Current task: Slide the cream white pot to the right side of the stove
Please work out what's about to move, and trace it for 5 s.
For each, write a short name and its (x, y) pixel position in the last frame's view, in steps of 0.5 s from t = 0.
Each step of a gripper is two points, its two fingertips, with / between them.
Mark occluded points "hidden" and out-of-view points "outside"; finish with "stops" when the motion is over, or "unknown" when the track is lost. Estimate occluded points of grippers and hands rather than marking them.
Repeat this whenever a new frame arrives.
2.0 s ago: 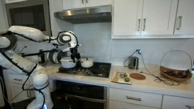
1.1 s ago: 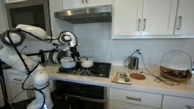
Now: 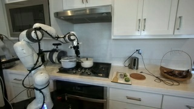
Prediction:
gripper: (79, 58)/(78, 57) (79, 58)/(77, 57) (79, 59)/(77, 58) (79, 60)/(76, 59) (79, 61)/(76, 60) (79, 62)/(77, 61) (79, 62)/(78, 61) (79, 62)/(78, 62) stops

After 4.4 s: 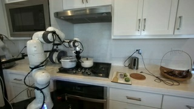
cream white pot with lid: (87, 63) (87, 63) (87, 63) (87, 63) (87, 63) (87, 63) (87, 63) (88, 63) (89, 63) (90, 63) (91, 63)
gripper: (79, 62)/(78, 62) (80, 62)/(79, 62) (81, 62)/(79, 62) (81, 62)/(80, 62) (83, 62)/(81, 62) (84, 63)/(82, 62) (86, 63)/(84, 63) (88, 63)/(87, 63) (91, 63)/(89, 63) (94, 64)/(92, 63) (94, 64)/(92, 63)

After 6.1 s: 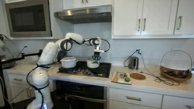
cream white pot with lid: (93, 63) (95, 64) (97, 64) (98, 65) (99, 65) (100, 66) stops
gripper: (97, 63)/(95, 63) (98, 64)/(96, 63) (100, 65)/(98, 64) (101, 65)/(99, 65) (101, 65)/(99, 65) (103, 66)/(100, 66) (103, 66)/(101, 66) (104, 66)/(101, 66) (106, 63)/(99, 63) (105, 59)/(99, 59) (100, 54)/(95, 54)

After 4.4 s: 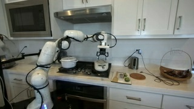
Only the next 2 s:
gripper: (106, 60)/(99, 60) (102, 55)/(96, 55) (95, 54)/(91, 54) (90, 53)/(88, 54) (88, 53)/(87, 54)

